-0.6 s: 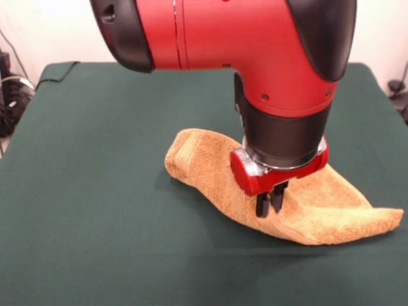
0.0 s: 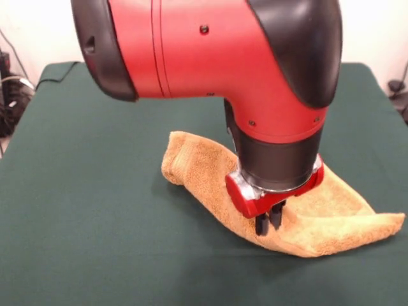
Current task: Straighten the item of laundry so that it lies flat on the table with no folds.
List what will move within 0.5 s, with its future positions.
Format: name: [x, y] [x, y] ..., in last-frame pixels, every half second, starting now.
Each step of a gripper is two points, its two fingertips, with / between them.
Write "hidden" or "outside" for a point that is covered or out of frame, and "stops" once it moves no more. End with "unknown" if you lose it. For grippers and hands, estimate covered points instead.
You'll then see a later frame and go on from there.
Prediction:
gripper: [271, 230]/[268, 232] [269, 227]/[241, 239]

